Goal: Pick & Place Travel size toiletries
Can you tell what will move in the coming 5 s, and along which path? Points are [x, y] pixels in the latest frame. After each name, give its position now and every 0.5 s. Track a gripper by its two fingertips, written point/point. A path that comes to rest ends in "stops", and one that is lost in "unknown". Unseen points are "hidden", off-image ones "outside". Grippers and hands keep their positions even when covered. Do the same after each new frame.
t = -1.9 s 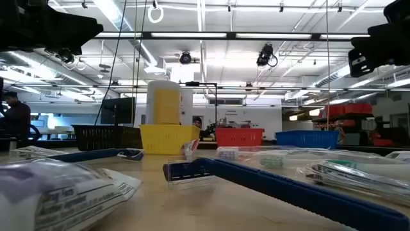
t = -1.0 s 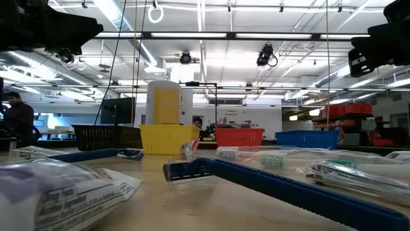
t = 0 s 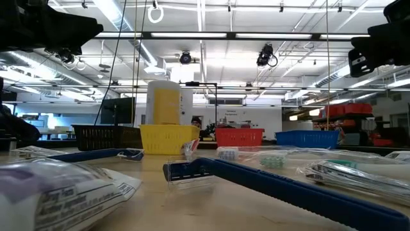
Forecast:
robot's left gripper: [102, 28]/[96, 23] [102, 28]/[96, 23] [102, 28]/[96, 23] [102, 28]/[96, 23] [102, 28]/[96, 23] [102, 28]/[96, 23] [102, 28]/[96, 23] [102, 28]/[96, 23] [101, 24]/[96, 19] [102, 27]/[96, 21] [113, 33]/[106, 27]
robot's right gripper: [368, 34]/[352, 43] [368, 34]/[352, 43] [368, 34]/[352, 43] [368, 34]/[352, 43] [368, 34]/[352, 43] [368, 34]/[352, 43] [368, 34]/[352, 43] [368, 34]/[352, 43] [368, 34]/[352, 43] [366, 16]/[350, 25] [338, 18]/[331, 28]

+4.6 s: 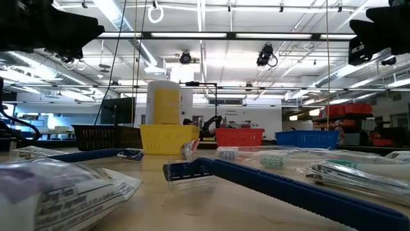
wrapped red toothbrush: hidden hidden hidden hidden hidden [59, 118] [109, 99] [115, 119] hidden hidden hidden
robot's left gripper: [103, 30]/[97, 23] [115, 38]/[107, 32] [51, 92]/[30, 81] outside outside [90, 116]/[88, 116] [146, 82]/[149, 82] [136, 112]/[139, 113] [130, 119]/[135, 121] [146, 105]/[153, 107] [154, 103]/[159, 103]
robot's right gripper: [366, 15]/[350, 24] [330, 35]/[326, 44] [339, 47]/[331, 57] [337, 54]/[329, 64] [336, 56]/[328, 66] [316, 57]/[317, 63] [314, 29]/[316, 34] [307, 38]/[310, 43] [301, 45]/[304, 49] [267, 39]/[269, 45] [242, 73]/[245, 76]

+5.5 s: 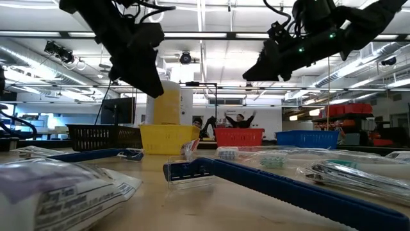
blue disposable razor: [95, 155] [95, 155] [95, 155] [95, 155] [90, 154] [98, 145] [134, 122] [168, 110] [174, 131] [170, 148] [170, 148]
robot's left gripper: [157, 96]/[162, 93] [141, 97]/[146, 92] [116, 123]/[119, 119] [109, 152]/[112, 149] [96, 158]/[96, 159] [104, 157]/[106, 157] [141, 128]/[143, 128] [177, 103]/[180, 102] [175, 130]/[179, 129] [175, 121]/[181, 120] [162, 81]/[165, 79]
robot's right gripper: [243, 77]/[246, 79] [243, 69]/[247, 71] [244, 69]/[248, 71] [244, 73]/[249, 75] [244, 73]/[249, 75] [244, 73]/[249, 75] [245, 73]/[249, 75] [244, 72]/[249, 74] [244, 72]/[249, 75] [245, 72]/[249, 75] [246, 78]/[250, 80]

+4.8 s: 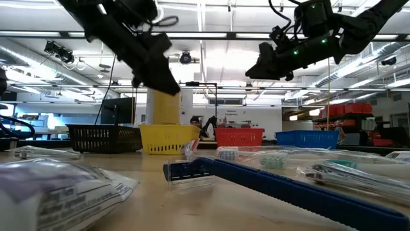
robot's left gripper: [175, 92]/[178, 89] [148, 85]/[151, 84] [147, 102]/[149, 100] [157, 88]/[158, 86] stops
robot's right gripper: [245, 75]/[249, 77] [247, 85]/[251, 87] [244, 77]/[245, 84] [264, 72]/[263, 82] [337, 126]/[341, 130] [339, 151]/[343, 153] [339, 165]/[341, 165] [271, 105]/[273, 106] [240, 106]/[243, 107] [230, 121]/[234, 123] [209, 91]/[212, 99]

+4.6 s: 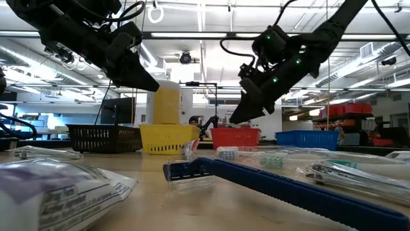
wrapped small toothpaste tube: [190, 149] [190, 149] [190, 149] [190, 149] [190, 150] [184, 141] [212, 104] [280, 90] [307, 116] [302, 131] hidden
robot's right gripper: [230, 122]/[234, 123] [206, 82]/[210, 92] [187, 111]/[196, 118] [187, 128]/[198, 132] [193, 145]/[203, 147] [192, 146]/[194, 146] [232, 92]/[232, 92] [302, 72]/[302, 72] [318, 118]/[318, 118] [306, 126]/[307, 125] [289, 113]/[292, 112]

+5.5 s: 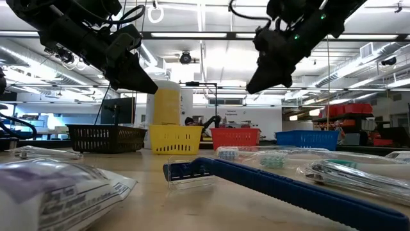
wrapped blue toothbrush: [272, 153] [272, 153] [272, 153] [268, 153] [212, 110] [178, 108] [172, 107] [173, 107] [175, 105] [174, 92] [144, 102]
robot's left gripper: [155, 91]/[157, 89] [155, 91]/[157, 88] [156, 91]/[158, 88] [155, 91]/[158, 88] [170, 56]/[169, 49] [177, 85]/[176, 70] [180, 115]/[181, 103] [181, 116]/[181, 112] [181, 116]/[181, 114] [185, 104]/[185, 102] [136, 107]/[137, 106]
robot's right gripper: [248, 90]/[250, 92] [287, 130]/[286, 132] [302, 163]/[300, 163] [293, 165]/[293, 164] [236, 113]/[235, 113] [213, 119]/[212, 117] [205, 109]/[204, 107] [203, 107]/[202, 106] [203, 108]/[201, 104] [242, 84]/[240, 80] [252, 81]/[250, 78]

